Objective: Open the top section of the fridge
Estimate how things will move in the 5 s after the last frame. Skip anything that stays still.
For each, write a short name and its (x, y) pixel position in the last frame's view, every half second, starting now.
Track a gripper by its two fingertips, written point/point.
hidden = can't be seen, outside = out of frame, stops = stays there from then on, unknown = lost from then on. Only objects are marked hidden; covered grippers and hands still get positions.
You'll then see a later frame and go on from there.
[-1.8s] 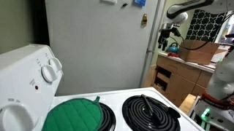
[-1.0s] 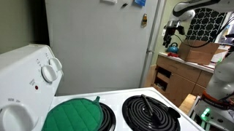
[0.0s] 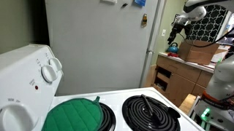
white upper fridge door: (156, 21) (156, 21) (156, 21) (156, 21) (156, 21) (156, 21) (156, 21) (159, 21) (161, 21) stops
gripper: (169, 44)/(169, 41) (164, 37)/(167, 33) (160, 33)/(162, 29) (157, 31)/(161, 26) (155, 28)/(158, 25) (155, 27)/(157, 26) (156, 27)/(158, 26) (158, 28)/(160, 27) (162, 29)/(163, 28) stops

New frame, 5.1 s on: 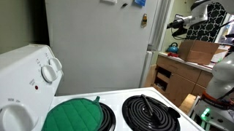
white upper fridge door: (161, 21) (163, 22) (164, 22) (165, 22) (165, 22) stops
gripper: (161, 28)/(164, 27) (163, 29)/(166, 28) (164, 30)/(167, 29) (162, 31)/(168, 29) (162, 31)/(168, 29) (164, 31)/(170, 29) (167, 31)/(174, 30) (168, 31)/(174, 31) (169, 31)/(174, 31) (170, 30)/(175, 31) (176, 28)/(181, 31)

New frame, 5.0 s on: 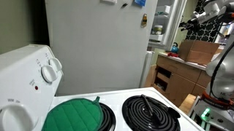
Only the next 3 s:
gripper: (176, 28)/(181, 31) (185, 24)/(190, 26) (192, 20)/(201, 20) (197, 20)/(208, 18) (197, 20)/(207, 18) (198, 20)/(207, 18) (200, 20)/(209, 18)

